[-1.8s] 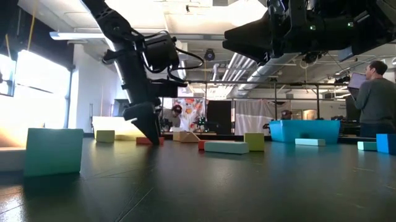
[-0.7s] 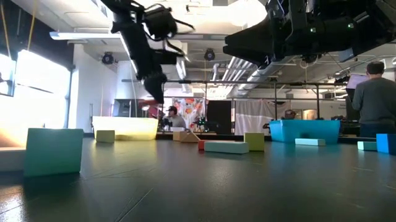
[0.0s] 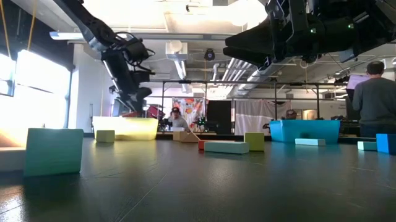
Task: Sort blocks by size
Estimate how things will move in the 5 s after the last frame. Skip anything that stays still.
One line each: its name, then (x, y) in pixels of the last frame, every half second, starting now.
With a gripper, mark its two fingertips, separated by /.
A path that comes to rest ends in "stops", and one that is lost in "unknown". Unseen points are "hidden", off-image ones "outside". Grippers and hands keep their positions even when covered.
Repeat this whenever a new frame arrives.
blue cube: (388, 144) (388, 144) (388, 144) (388, 144) (388, 144) (388, 144) (388, 144) (391, 144) (322, 119) hidden hidden
left gripper: (140, 115)/(136, 113) (147, 109)/(142, 107) (191, 82)/(189, 79) (222, 77)/(219, 75) (240, 76)/(238, 73) (247, 79)/(245, 76) stops
right gripper: (223, 51)/(225, 41) (223, 52)/(225, 42) (236, 85)/(236, 80) (290, 101)/(288, 94) (343, 81)/(340, 74) outside outside (395, 148)/(388, 143) (322, 125)/(318, 119) (293, 116)/(289, 112) (303, 117)/(296, 116)

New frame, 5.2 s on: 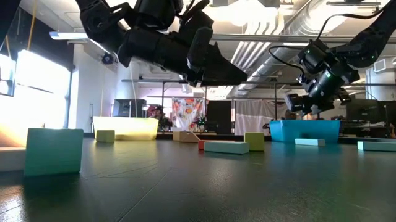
right gripper: (308, 116)/(297, 115) (289, 101)/(283, 97) (278, 83)/(275, 78) (294, 62)/(291, 59) outside outside outside outside outside outside outside

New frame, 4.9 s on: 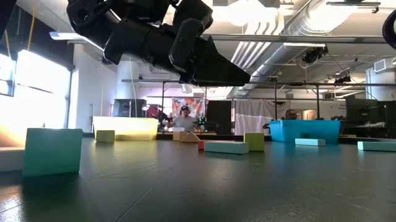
long light teal block: hidden hidden (328, 78) (297, 70) (261, 48) (253, 42) (256, 42) (249, 54) (225, 72) (128, 70) hidden
left gripper: (250, 79)/(249, 76) (250, 79)/(249, 76) (251, 79)/(250, 76) (262, 59)/(263, 46) (267, 56)/(272, 30) (254, 65)/(254, 34) (257, 59)/(254, 37) (249, 69)/(245, 47) (224, 87)/(224, 68) (126, 85)/(129, 69) outside
right gripper: outside outside (326, 78)/(333, 84) (292, 65)/(303, 78) (254, 41)/(269, 58) (249, 33)/(260, 54) (251, 33)/(262, 54) (248, 44)/(257, 67) (244, 63)/(247, 80) (245, 75)/(243, 89) (245, 76)/(244, 88)

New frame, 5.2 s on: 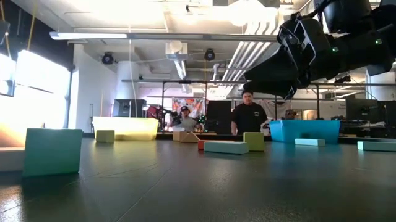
flat natural wood block: (14, 159) (14, 159) (14, 159) (14, 159) (14, 159) (14, 159) (14, 159) (14, 159) (14, 159) (81, 149) (81, 149)
left gripper: outside outside outside outside (159, 50)/(151, 30) (187, 80)/(191, 71) (139, 95)/(140, 89) (53, 117)/(65, 110) (14, 148)/(61, 134) (85, 117)/(93, 122) (85, 110)/(92, 110)
right gripper: (244, 75)/(243, 87) (244, 75)/(243, 87) (244, 75)/(243, 87) (244, 75)/(243, 87) (244, 75)/(243, 87) (249, 68)/(246, 81) (256, 57)/(251, 71) (255, 59)/(252, 71) (254, 62)/(250, 74) (254, 64)/(250, 76) (267, 44)/(267, 53)

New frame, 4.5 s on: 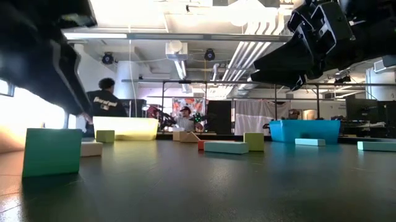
pale orange bin: (12, 126) (12, 126) (12, 126) (19, 126) (26, 125) (18, 125) stops
left gripper: (85, 117)/(93, 122) (85, 110)/(92, 110) (86, 133)/(95, 128) (85, 137)/(94, 133) (84, 132)/(90, 129) (81, 135)/(89, 131) (62, 108)/(69, 106) (0, 102)/(7, 96) outside (89, 141)/(93, 137) (92, 149)/(93, 143)
right gripper: (254, 64)/(250, 76) (267, 44)/(267, 53) (277, 47)/(281, 55) (278, 60)/(282, 68) (279, 68)/(283, 77) stops

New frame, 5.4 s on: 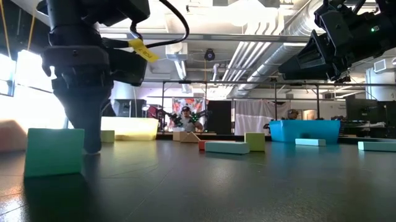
flat natural wood block: (79, 149) (118, 117) (144, 98) (126, 115) hidden hidden hidden hidden hidden hidden hidden
left gripper: (92, 154)/(93, 148) (131, 119)/(131, 115) (155, 98)/(154, 96) (138, 118)/(131, 116) (138, 121)/(127, 119) (144, 108)/(139, 104) (164, 77)/(168, 67) (169, 78)/(175, 73) (174, 67)/(177, 64) (178, 64)/(179, 61) (179, 70)/(182, 67)
right gripper: (278, 68)/(283, 77) (278, 69)/(283, 78) (278, 70)/(283, 78) (278, 70)/(283, 78) (278, 70)/(283, 78) (280, 73)/(285, 82) (278, 71)/(283, 81) (269, 74)/(274, 80) (259, 75)/(266, 80) (258, 75)/(265, 78) (246, 84)/(252, 91)

